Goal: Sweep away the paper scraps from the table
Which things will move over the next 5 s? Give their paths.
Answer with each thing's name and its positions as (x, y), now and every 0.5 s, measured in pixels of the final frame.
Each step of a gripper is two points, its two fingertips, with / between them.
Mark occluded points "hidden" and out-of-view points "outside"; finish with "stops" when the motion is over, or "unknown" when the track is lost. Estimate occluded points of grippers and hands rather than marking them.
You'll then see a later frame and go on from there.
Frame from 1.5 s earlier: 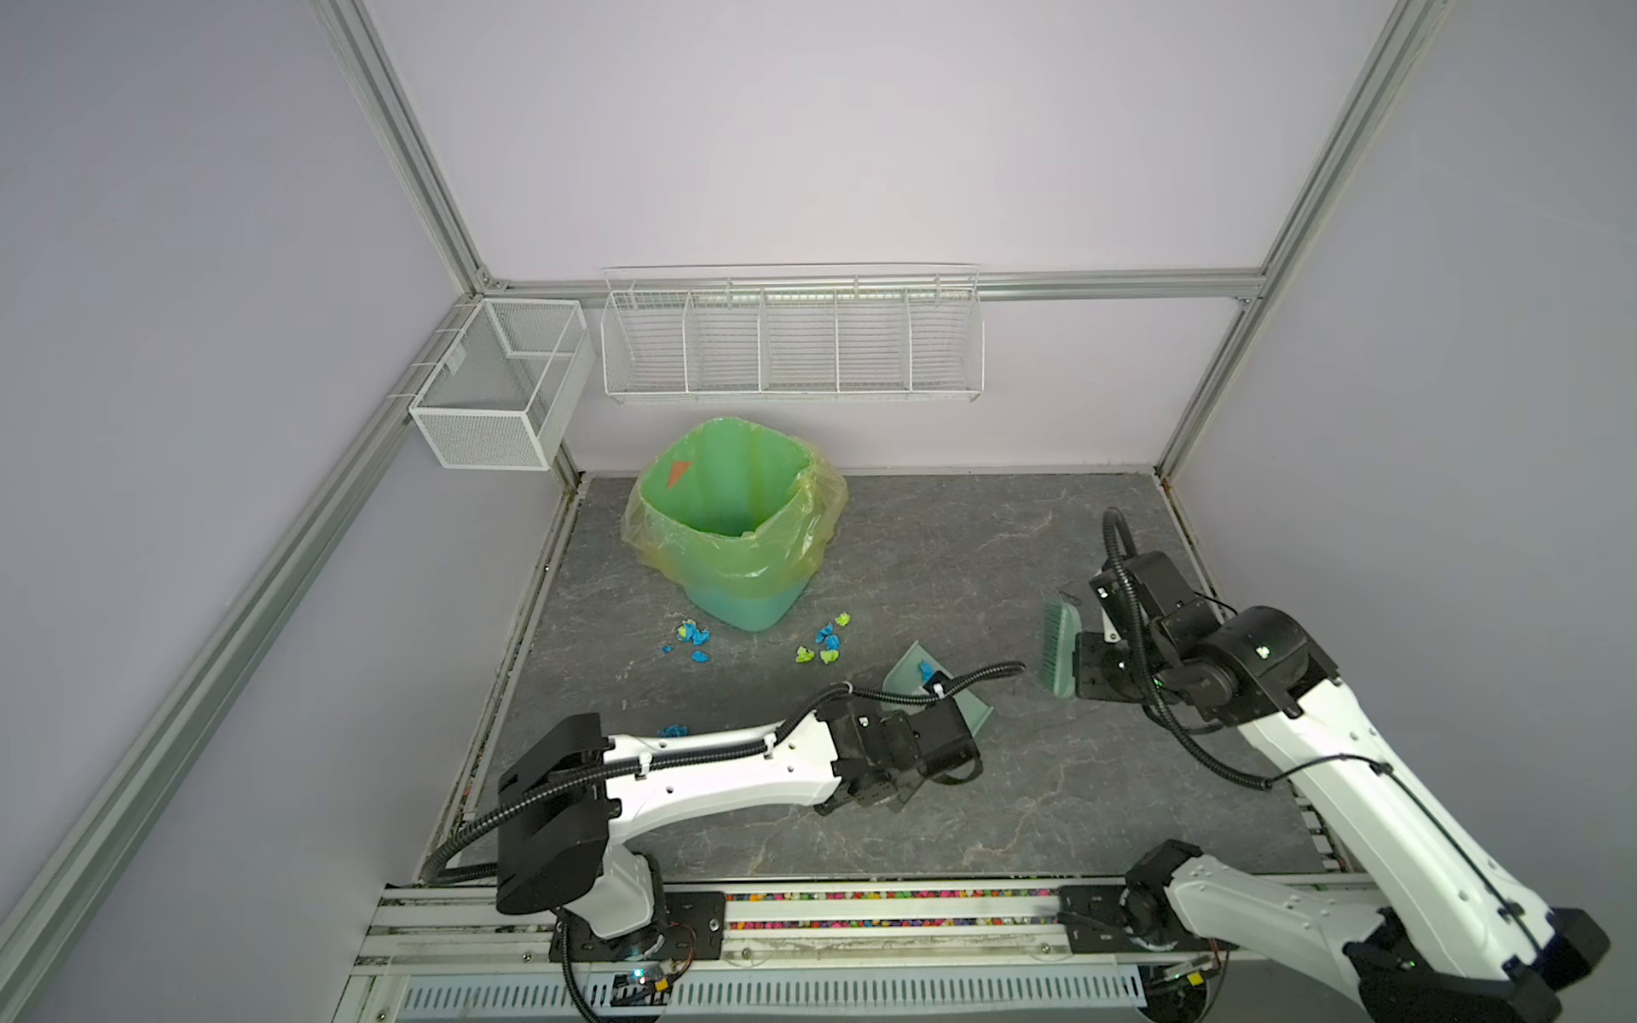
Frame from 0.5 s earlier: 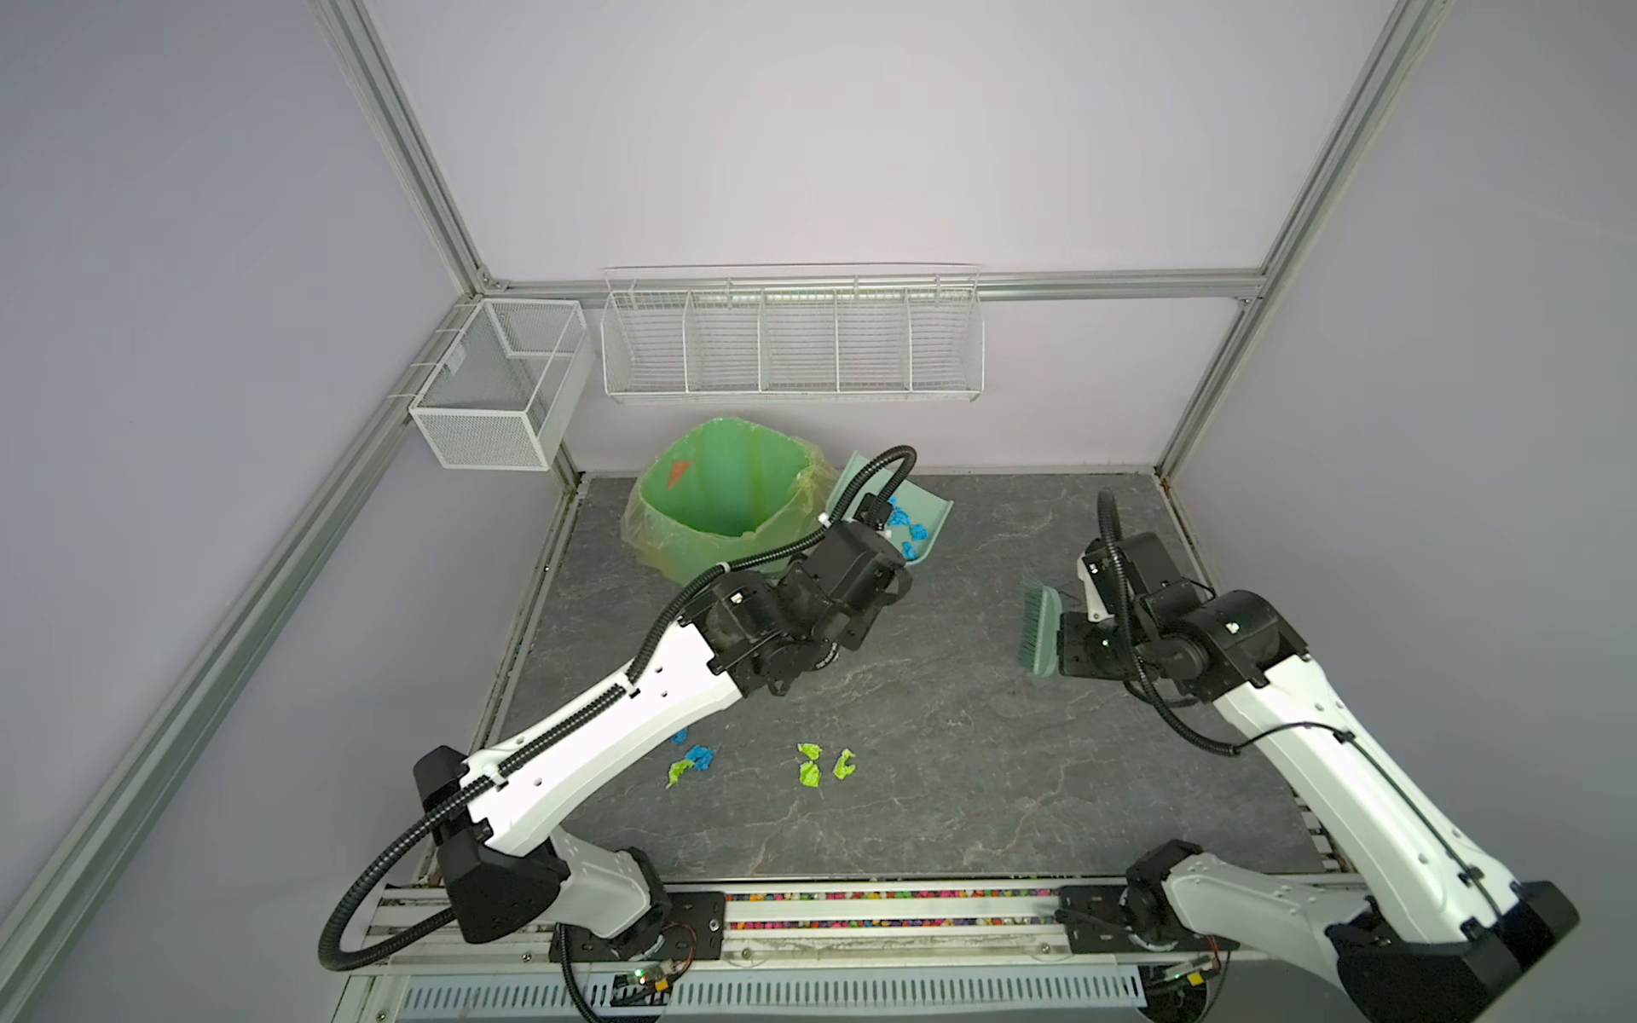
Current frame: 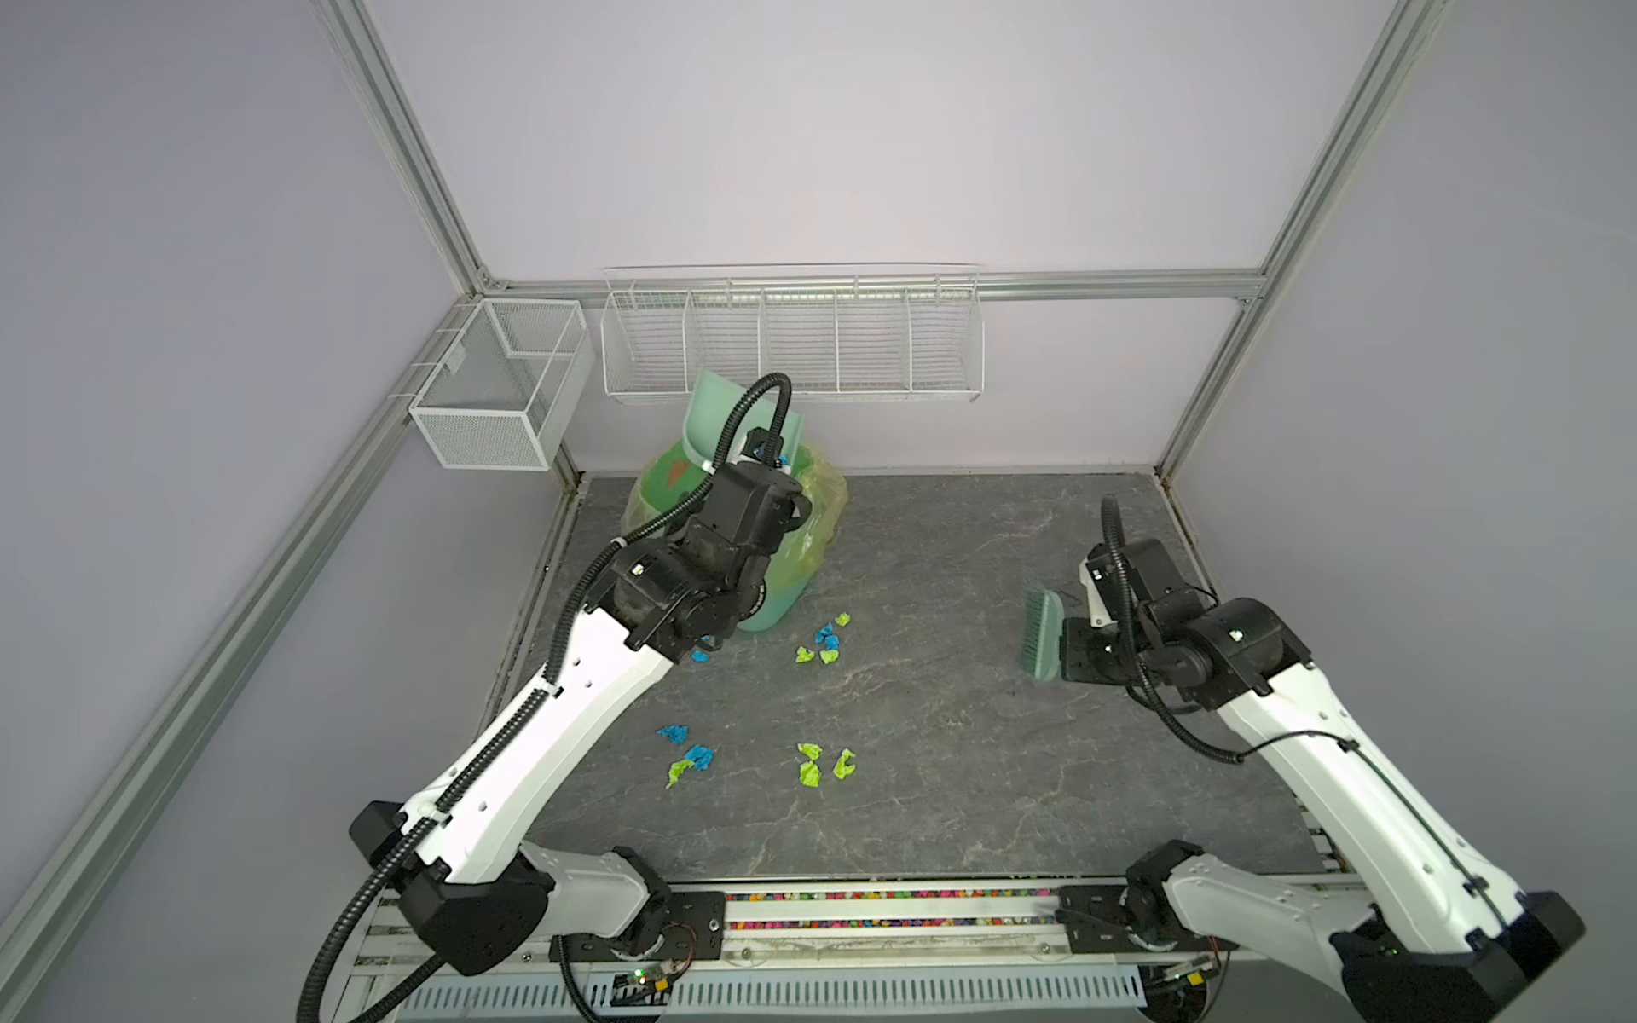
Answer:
mint green dustpan: (739, 430) (716, 447) (692, 464) (686, 481) (698, 453) (715, 439) (739, 447) (785, 478) (797, 503) (797, 515) (801, 536)
mint green hand brush: (1049, 637) (1043, 639) (1038, 641) (1033, 644) (1029, 638) (1024, 638) (1016, 639) (969, 625) (881, 607) (832, 615) (841, 630)
left gripper: (716, 506)/(729, 511) (703, 512)/(714, 520) (691, 517)/(699, 529) (686, 524)/(693, 537) (686, 509)/(697, 519) (692, 505)/(705, 512) (707, 515)/(719, 521) (749, 538)/(764, 543) (760, 560)/(776, 565) (759, 570)/(774, 575) (763, 589)/(778, 594)
right gripper: (1069, 639)/(1069, 652) (1065, 644)/(1065, 656) (1061, 648)/(1061, 661) (1059, 652)/(1059, 665) (1055, 650)/(1055, 662) (1049, 649)/(1049, 662) (1042, 647)/(1042, 660) (995, 629)/(993, 642) (910, 604)/(910, 617) (859, 605)/(860, 618) (867, 618)/(870, 631)

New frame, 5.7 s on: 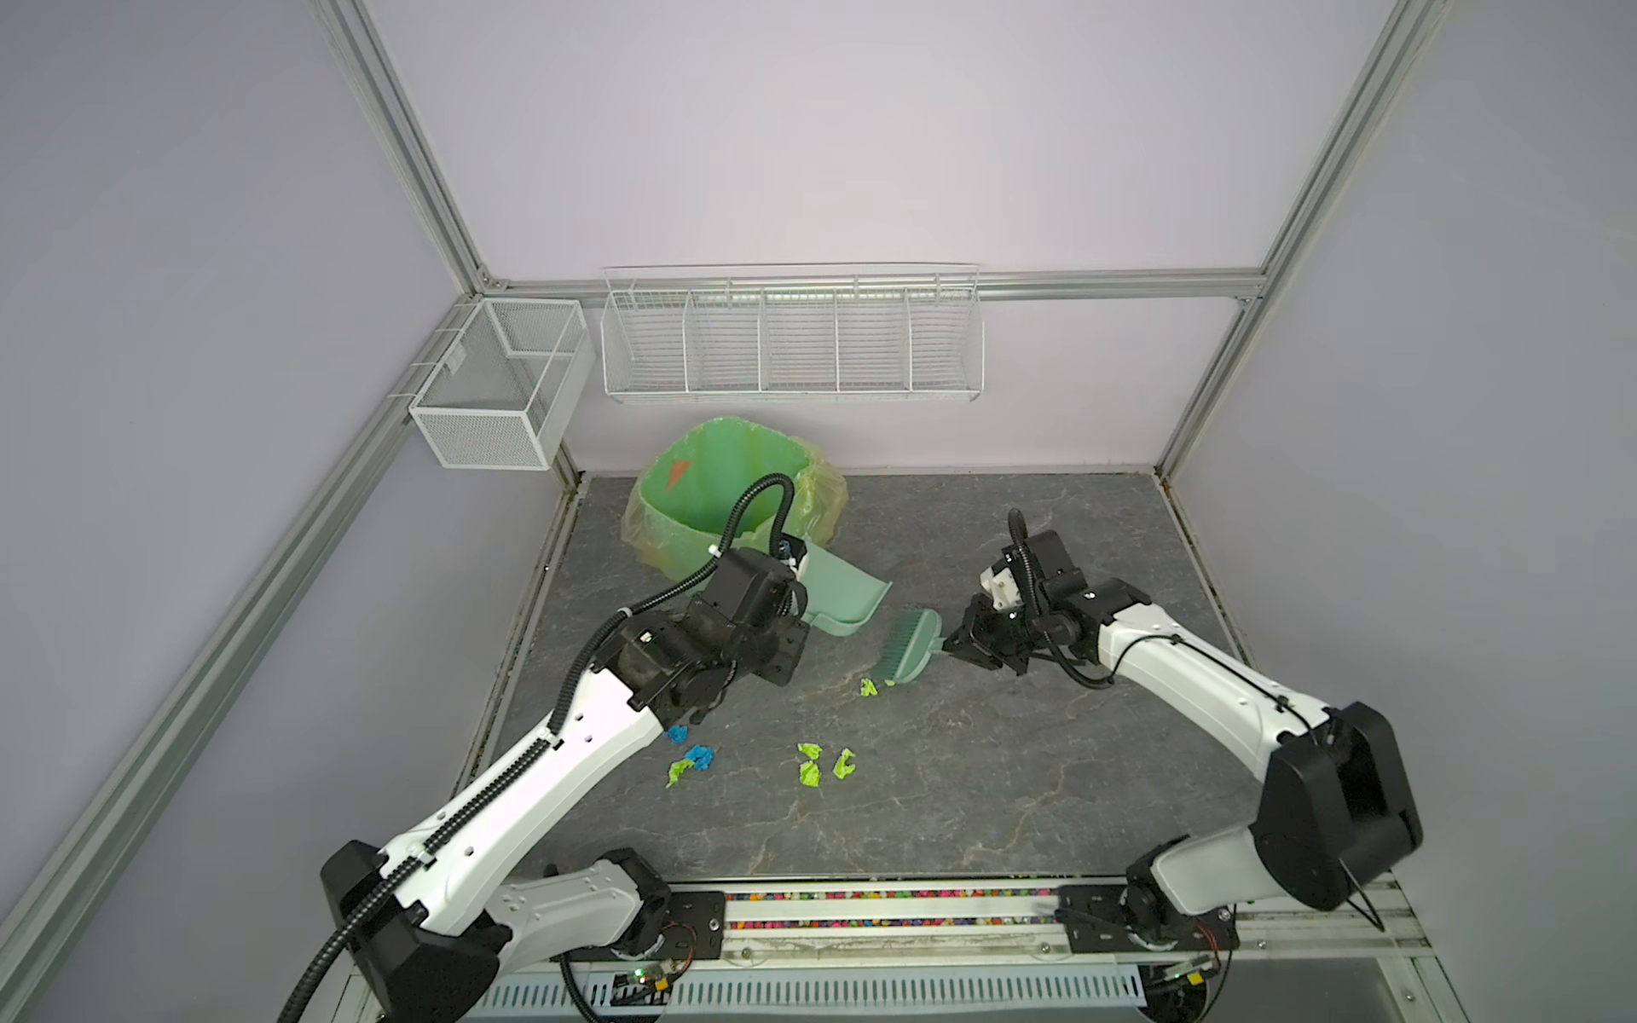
mint green dustpan: (831, 596) (803, 663) (788, 698) (788, 698) (788, 698) (788, 698) (782, 692) (778, 688) (811, 637) (838, 661) (857, 693)
mint green hand brush: (916, 644) (891, 646) (895, 655) (926, 648) (946, 630) (945, 633) (944, 634) (944, 634) (964, 611) (1008, 619) (1035, 608)
lime green paper scrap: (867, 688) (869, 691) (883, 699) (903, 701) stops
lime green paper scrap: (888, 683) (889, 681) hidden hidden (923, 673) stops
left gripper: (788, 634)/(803, 642) (776, 658)/(798, 665) (764, 695)/(791, 703) (756, 728)/(785, 735) (753, 745)/(780, 750) (758, 747)/(777, 752) (760, 742)/(775, 746) (760, 739)/(775, 742) (788, 698)/(803, 701) (804, 718)/(820, 723) (814, 743)/(828, 750)
right gripper: (944, 639)/(946, 652) (922, 639)/(923, 652) (927, 646)/(929, 659) (957, 642)/(958, 655) (977, 630)/(977, 643) (976, 633)/(976, 646) (975, 634)/(975, 647) (975, 634)/(975, 647) (998, 614)/(995, 627) (1036, 621)/(1035, 634) (1059, 606)/(1059, 618)

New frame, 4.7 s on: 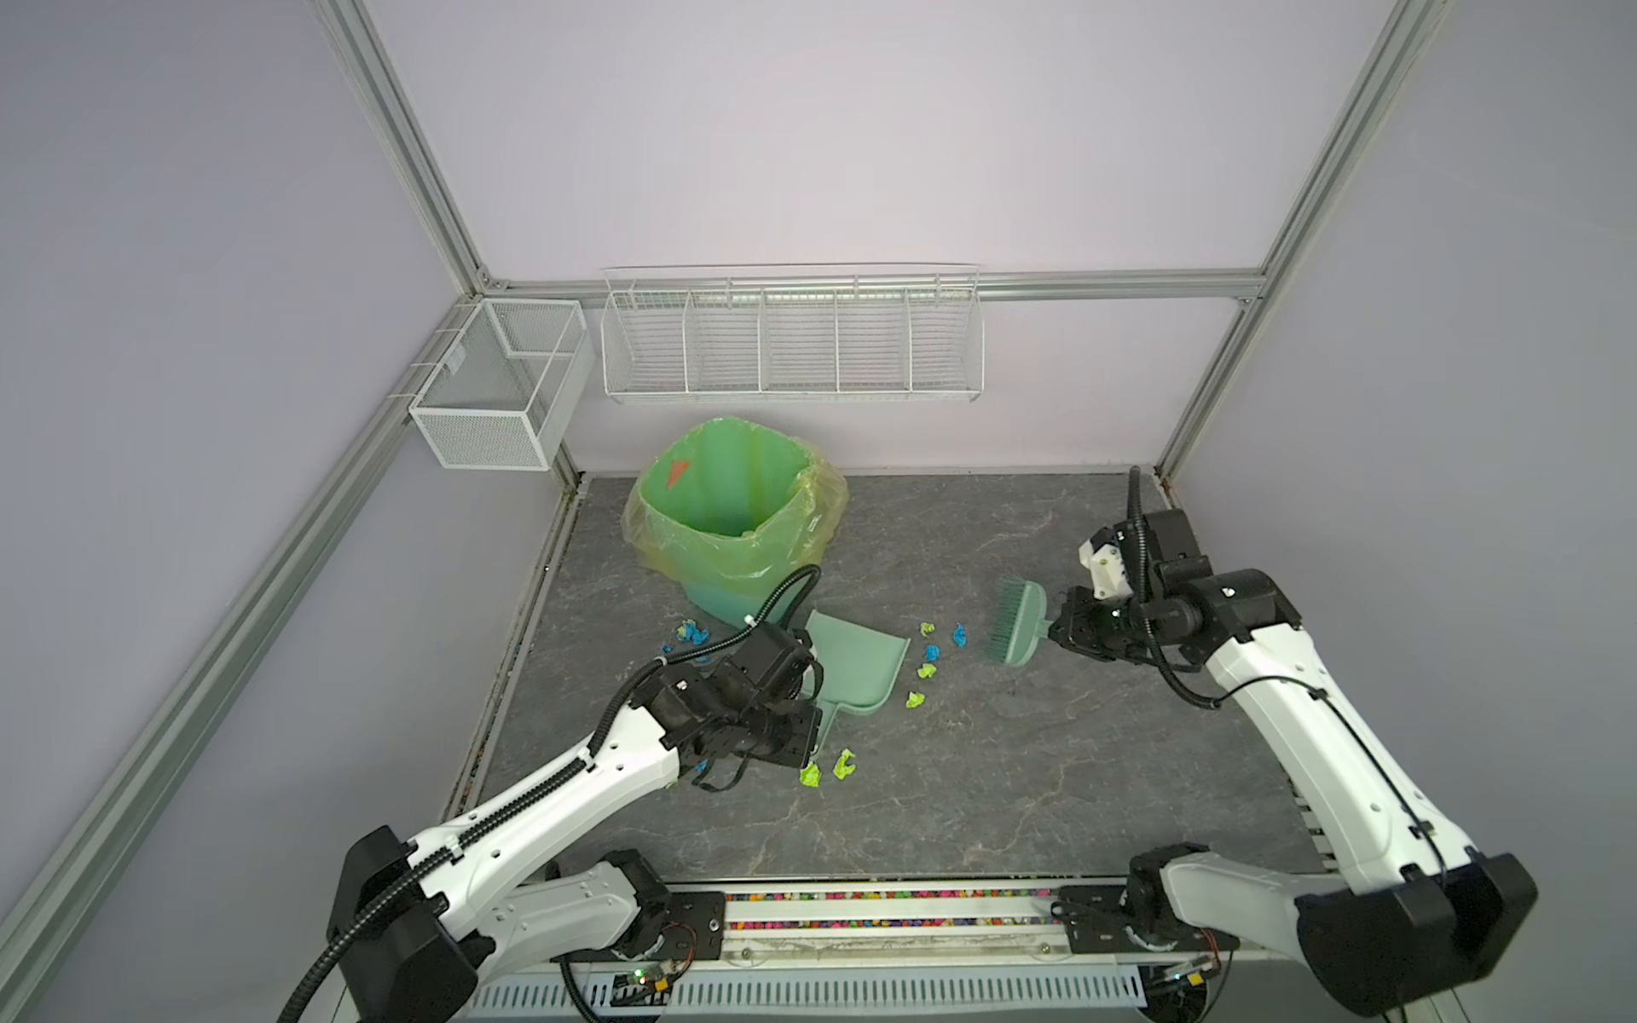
mint green dustpan: (849, 670) (862, 708) (877, 737) (888, 749) (903, 744) (895, 744) (889, 732) (887, 724) stops
mint green hand brush: (1026, 621) (1041, 598) (990, 591) (982, 588) (962, 609) (944, 651) (942, 661) (946, 621) (926, 593) (908, 665) (946, 642)
blue paper scrap: (931, 655) (931, 655) (931, 655) (931, 655) (931, 655) (918, 681) (901, 713) (897, 709) (895, 703) (893, 706) (911, 703)
blue paper scrap: (959, 637) (959, 637) (959, 637) (959, 637) (954, 644) (941, 665) hidden (921, 692) (921, 691) (905, 708) (923, 688)
lime green paper scrap: (913, 698) (913, 698) (913, 698) (913, 698) (913, 698) (923, 718) (919, 722) (907, 717) (905, 714) (900, 714) (888, 739)
lime green paper scrap: (926, 670) (926, 670) (926, 670) (926, 670) (926, 670) (923, 673) hidden (900, 679) (900, 675) (877, 688) (872, 685)
lime green paper scrap: (926, 627) (926, 627) (926, 627) (926, 627) (926, 627) (918, 636) (913, 642) (909, 646) (900, 657) (872, 680) (872, 678)
left gripper: (811, 726)/(826, 731) (816, 754)/(829, 762) (826, 777)/(839, 785) (839, 780)/(852, 790) (854, 770)/(867, 780) (846, 770)/(859, 780) (841, 758)/(853, 768) (838, 750)/(851, 760) stops
right gripper: (1051, 624)/(1051, 637) (1064, 593)/(1064, 606) (1000, 586)/(1005, 598) (987, 583)/(992, 596) (969, 598)/(975, 611) (965, 639)/(969, 652) (971, 654)/(974, 666) (974, 617)/(976, 630) (946, 586)/(949, 598) (936, 660)/(939, 673) (972, 647)/(975, 660)

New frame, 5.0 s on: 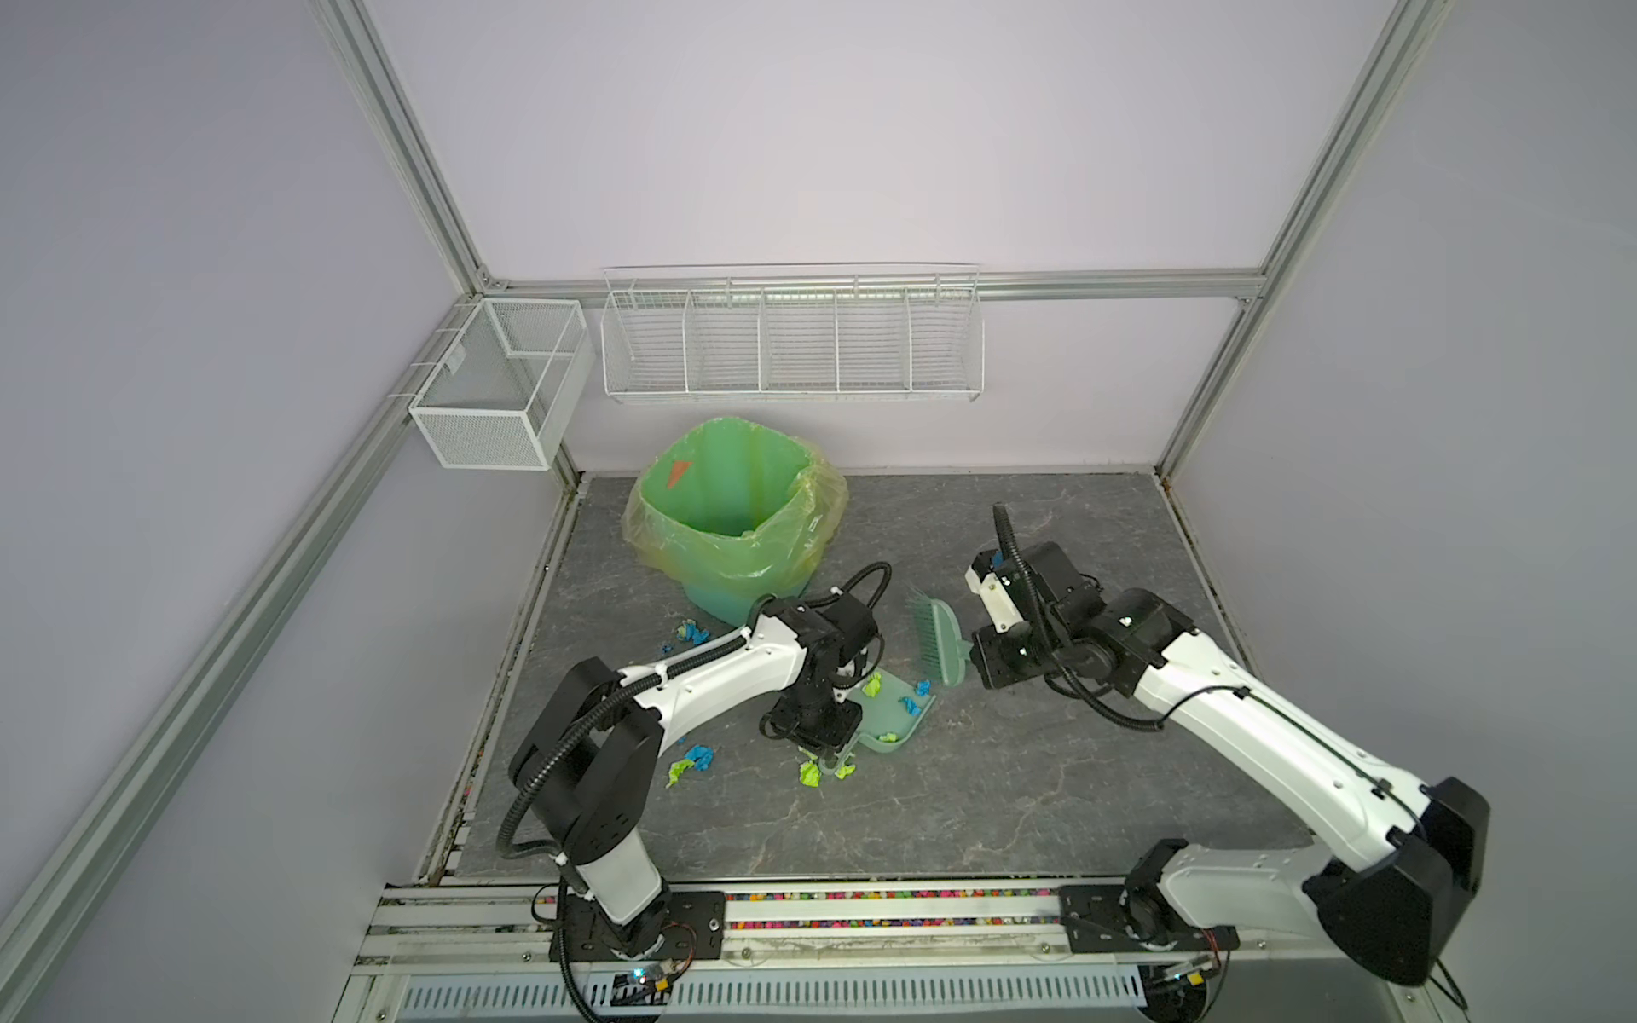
mint green dustpan: (883, 714) (883, 714) (883, 693) (875, 614) (818, 504) (691, 430) (665, 440) (660, 425) (686, 409) (725, 420) (701, 437)
mint green hand brush: (946, 642) (929, 661) (958, 641) (1010, 619) (1013, 637) (1005, 637) (998, 629) (995, 634) (995, 634) (982, 638) (972, 631)
blue paper scrap: (911, 703) (902, 695) (887, 690) (875, 632) (834, 535) hidden (665, 471) (673, 460) hidden hidden hidden
blue paper scrap: (923, 688) (915, 703) (906, 696) (898, 632) (842, 532) hidden (680, 471) (686, 473) hidden hidden hidden
lime green paper scrap: (888, 739) (888, 739) (889, 717) (885, 650) (831, 547) hidden hidden (662, 471) hidden hidden hidden
lime green paper scrap: (872, 685) (872, 685) (879, 665) (875, 593) (826, 522) hidden (675, 458) (683, 453) hidden hidden hidden
lime green paper scrap: (872, 678) (872, 678) (882, 656) (883, 586) (847, 517) hidden (688, 453) (686, 448) hidden hidden hidden
left gripper: (834, 742)/(847, 752) (834, 742)/(847, 752) (832, 725)/(845, 735) (826, 662)/(839, 670) (775, 570)/(788, 578) (665, 509)/(678, 514) (632, 506)/(644, 514) (629, 491)/(642, 499) (665, 483)/(678, 488) (698, 496)/(711, 502) (667, 501)/(679, 508)
right gripper: (972, 647)/(975, 660) (953, 658)/(955, 670) (985, 648)/(986, 661) (1039, 637)/(1039, 650) (1039, 652)/(1039, 665) (1031, 652)/(1031, 665) (1026, 644)/(1026, 657) (1023, 650)/(1023, 662) (1023, 650)/(1023, 662) (1012, 651)/(1012, 663) (1000, 644)/(1000, 657)

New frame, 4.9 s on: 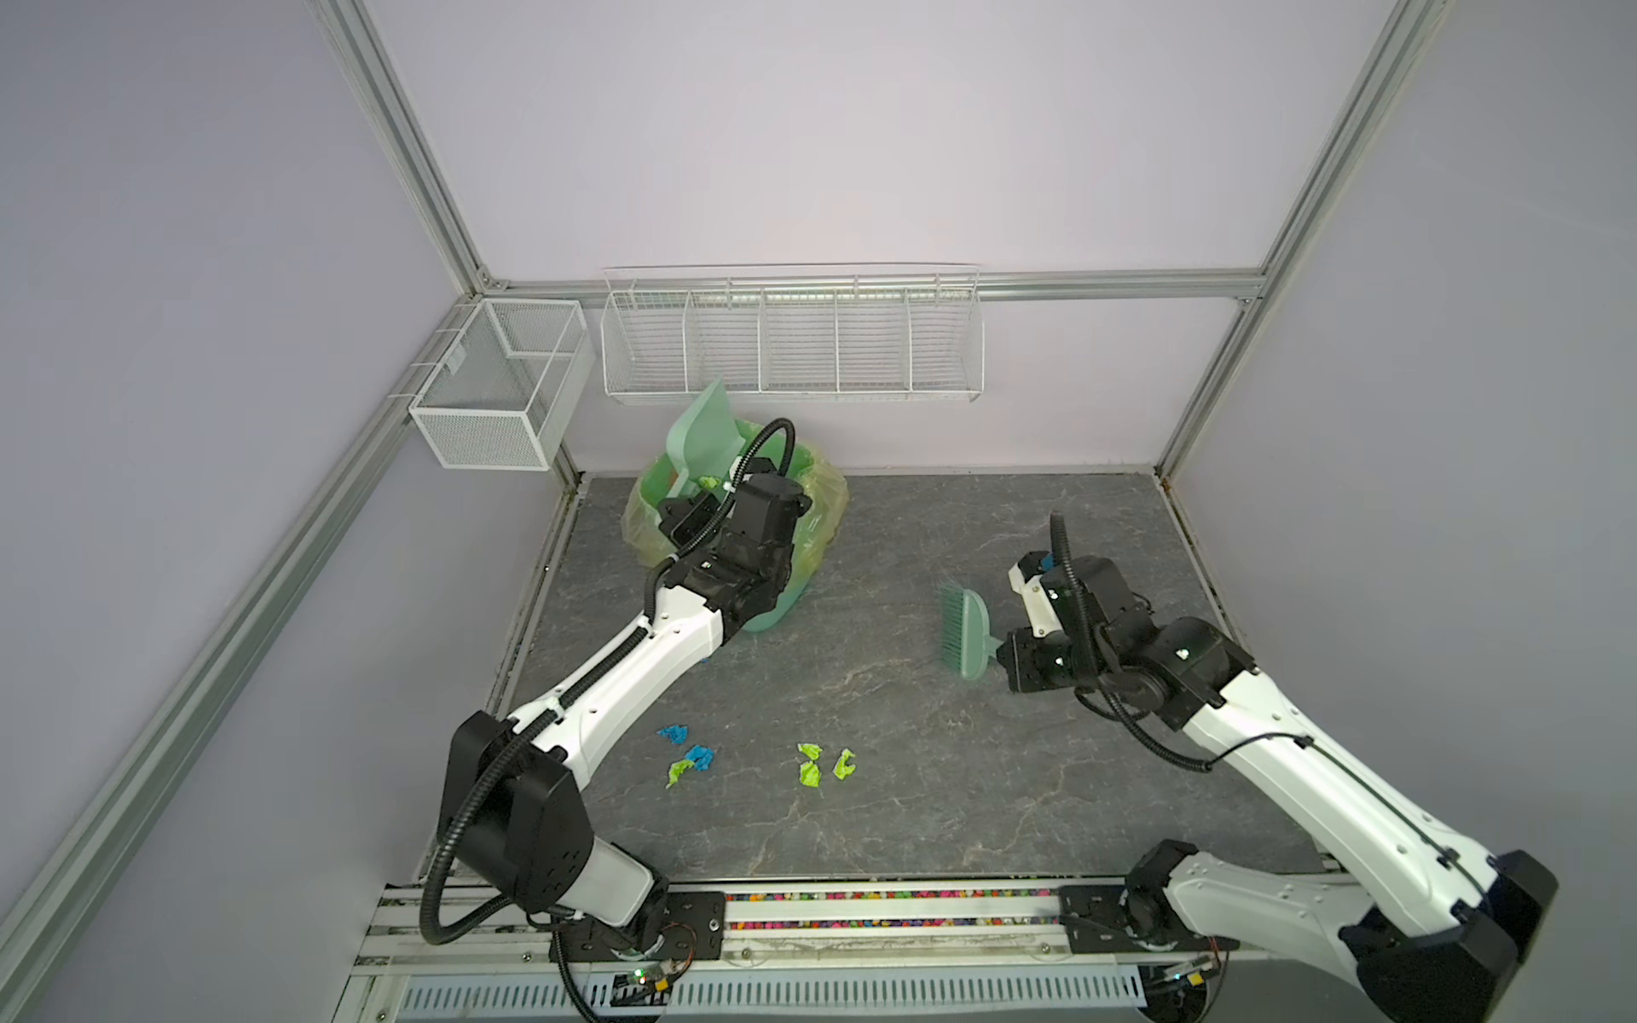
mint green dustpan: (701, 445) (701, 403) (721, 410) (761, 472) (781, 507) (797, 545) (811, 591) (834, 636) (853, 702) (865, 755) (867, 775)
mint green hand brush: (972, 632) (970, 630) (959, 633) (909, 670) (846, 722) (848, 732) (912, 710) (941, 669) (987, 662) (1010, 673) (998, 691)
lime green paper scrap: (808, 752) (808, 752) (808, 752) (808, 752) hidden hidden hidden hidden (916, 693) stops
lime green paper scrap: (808, 775) (808, 775) (808, 775) (808, 775) hidden hidden hidden (923, 724) stops
lime green paper scrap: (844, 765) (844, 765) (844, 765) (844, 765) hidden hidden (934, 747) stops
left gripper: (665, 506)/(678, 514) (673, 478)/(686, 484) (694, 489)/(708, 494) (724, 543)/(739, 549) (738, 570)/(754, 575) (750, 602)/(766, 607) (760, 643)/(776, 650) (781, 683)/(794, 691) (802, 744)/(814, 751) (816, 790)/(829, 799) (817, 806)/(830, 817)
right gripper: (1000, 644)/(1000, 657) (999, 643)/(999, 656) (989, 645)/(989, 658) (946, 673)/(946, 685) (887, 713)/(887, 725) (885, 715)/(887, 727) (946, 691)/(948, 704) (982, 659)/(983, 672) (1018, 654)/(1018, 667) (1034, 661)/(1036, 674) (1017, 676)/(1021, 689)

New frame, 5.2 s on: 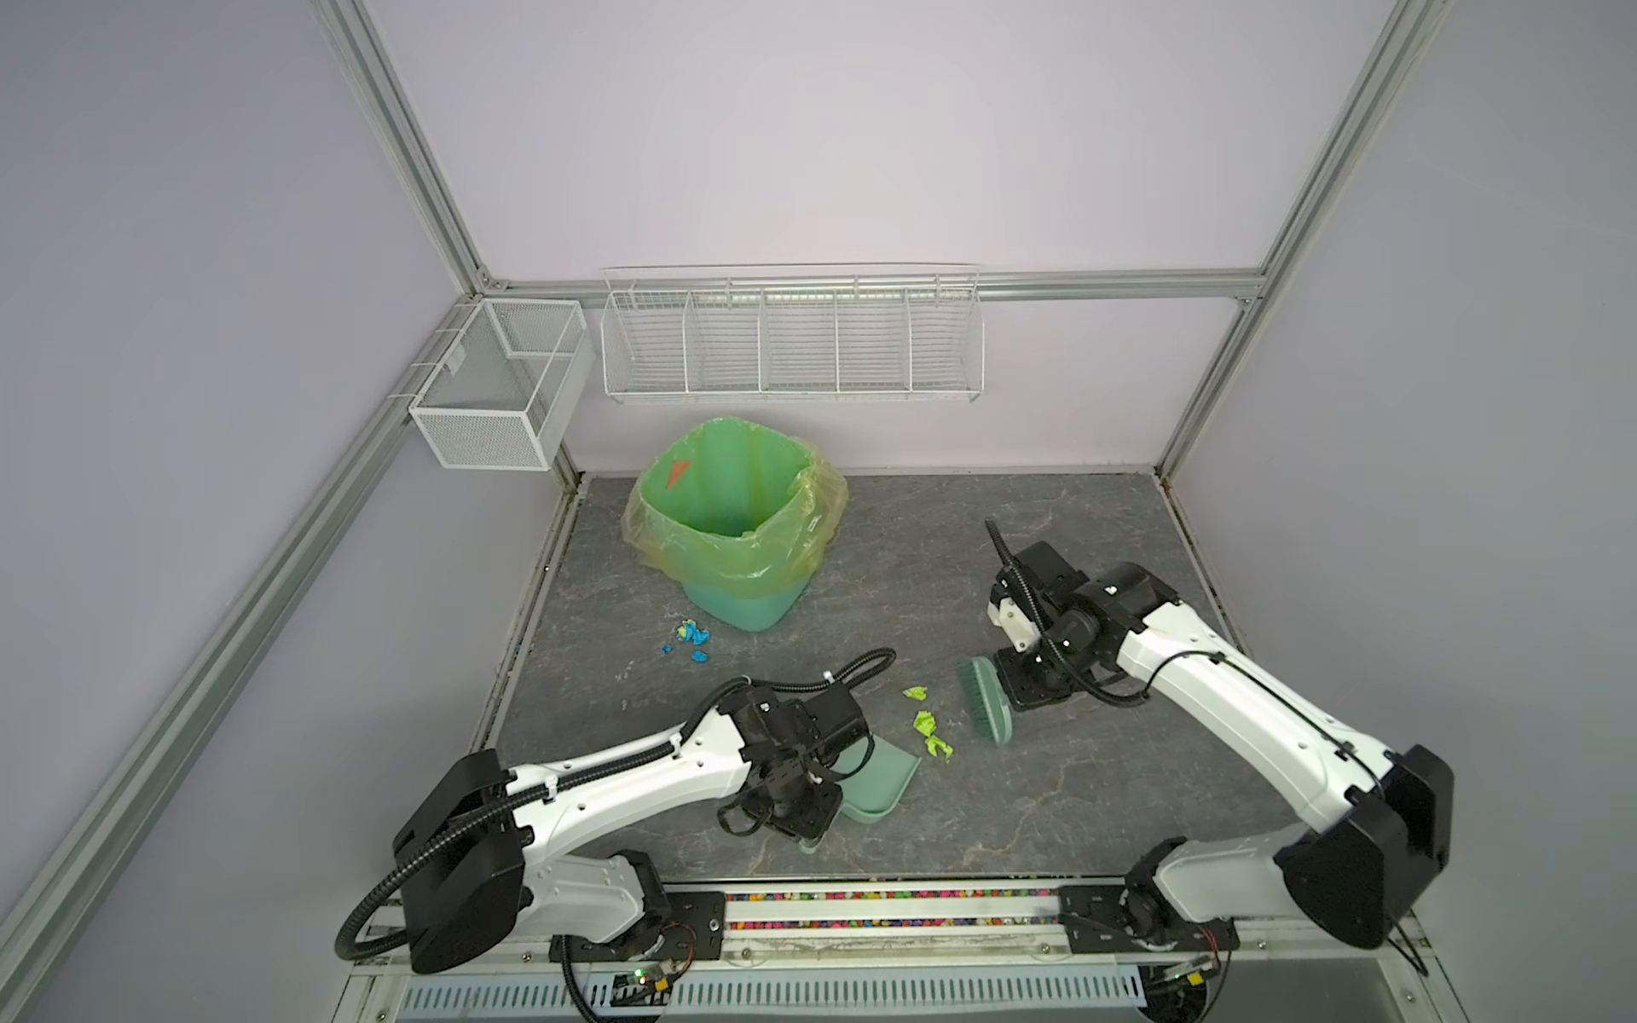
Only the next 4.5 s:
mint green dustpan: (867, 780) (877, 777) (880, 776) (883, 776) (884, 772) (883, 764) (883, 713) (870, 621) (803, 504) (719, 430)
mint green hand brush: (990, 698) (921, 708) (924, 683) (927, 657) (925, 654) (917, 684) (967, 641) (1005, 632) (992, 637) (982, 634)
lime green paper scrap: (916, 693) hidden hidden hidden (912, 712) (902, 760) (902, 725) (898, 642) (834, 540) (744, 473)
lime green paper scrap: (923, 724) (885, 731) (889, 730) (893, 729) (891, 730) (880, 733) (886, 689) (877, 614) (829, 527) (749, 458)
lime green paper scrap: (939, 747) (885, 788) (885, 786) (885, 784) (885, 779) (885, 771) (893, 729) (893, 650) (826, 550) (732, 478)
left gripper: (816, 811)/(829, 821) (824, 806)/(836, 816) (828, 805)/(840, 815) (832, 804)/(844, 814) (833, 800)/(846, 810) (832, 792)/(844, 802) (833, 753)/(846, 764) (826, 680)/(839, 688) (760, 573)/(773, 581) (691, 511)/(703, 519)
right gripper: (1008, 683)/(1013, 696) (949, 696)/(954, 708) (946, 671)/(951, 684) (943, 646)/(948, 659) (942, 645)/(947, 658) (944, 679)/(949, 691) (995, 649)/(996, 661) (1033, 644)/(1033, 657) (1023, 650)/(1023, 662) (1015, 650)/(1015, 662)

